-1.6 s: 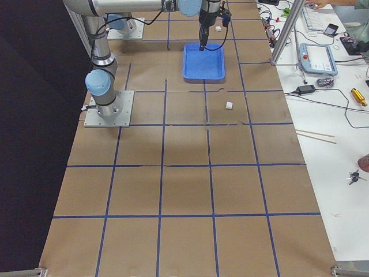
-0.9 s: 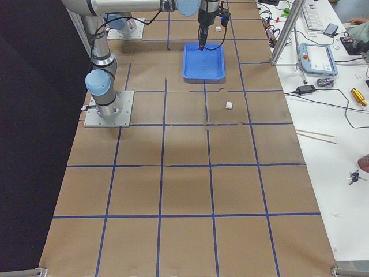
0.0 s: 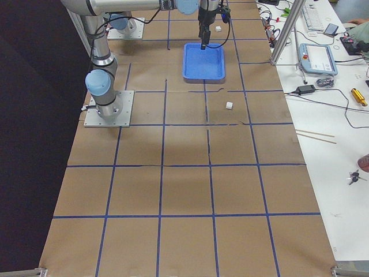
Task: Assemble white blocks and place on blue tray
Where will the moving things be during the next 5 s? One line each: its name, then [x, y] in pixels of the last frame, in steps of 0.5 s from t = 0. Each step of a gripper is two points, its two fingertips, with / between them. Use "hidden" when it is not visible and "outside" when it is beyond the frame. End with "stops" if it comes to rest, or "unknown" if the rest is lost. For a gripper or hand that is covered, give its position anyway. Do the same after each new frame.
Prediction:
small white block: [218, 28] hidden hidden hidden [218, 28] [218, 28] [218, 28] [219, 27] [221, 25] [214, 36] [208, 47]
robot's left gripper: outside/[206, 3] [215, 2]/[210, 8] [222, 9]/[213, 14] [224, 18]/[214, 22] [223, 23]/[213, 26] [223, 26]/[213, 29] [222, 27]/[214, 29] [220, 28]/[216, 29] [222, 27]/[217, 28] [217, 39]/[212, 39] [208, 51]/[203, 50]
robot's right gripper: [199, 39]/[204, 50] [199, 46]/[212, 56] [209, 69]/[227, 73] [222, 85]/[240, 85] [224, 92]/[240, 90] [224, 101]/[239, 99] [223, 102]/[237, 103] [222, 105]/[236, 106] [221, 105]/[235, 107] [224, 105]/[235, 106] [228, 104]/[233, 105]

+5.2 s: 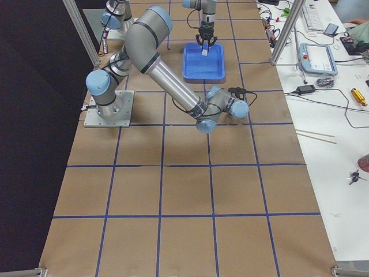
robot's left gripper: [205, 55]/[200, 54] [202, 59]/[197, 58] [202, 60]/[197, 60] [206, 56]/[195, 56] [205, 43]/[192, 43] [201, 32]/[189, 33] [199, 15]/[189, 20] outside/[191, 4] outside stops
robot's right gripper: [230, 102]/[236, 102] [232, 94]/[238, 94] [219, 80]/[225, 80] [211, 77]/[217, 78] [205, 77]/[211, 78] [201, 72]/[207, 72] [199, 67]/[205, 68] [196, 62]/[201, 63] [196, 61]/[201, 62] [196, 63]/[201, 65] [196, 64]/[201, 65]

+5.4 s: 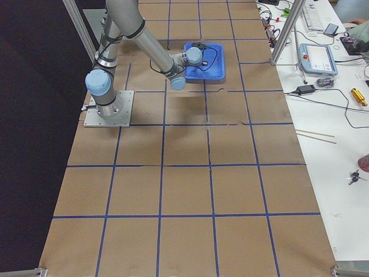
robot's right gripper: [195, 63]/[200, 64] [195, 63]/[200, 64] [195, 63]/[200, 64] [196, 63]/[201, 64] [197, 63]/[201, 64] [197, 63]/[202, 64] [196, 64]/[201, 65] [196, 64]/[201, 65] [197, 64]/[202, 65] [194, 61]/[206, 64] [200, 57]/[212, 61]

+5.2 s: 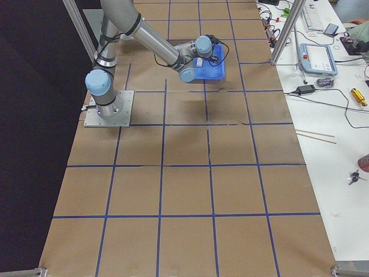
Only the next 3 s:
robot's right gripper: [201, 56]/[213, 62] [204, 59]/[213, 69] [203, 55]/[207, 67] [207, 43]/[209, 54] [210, 42]/[211, 52] [208, 40]/[207, 51] [207, 39]/[207, 50]

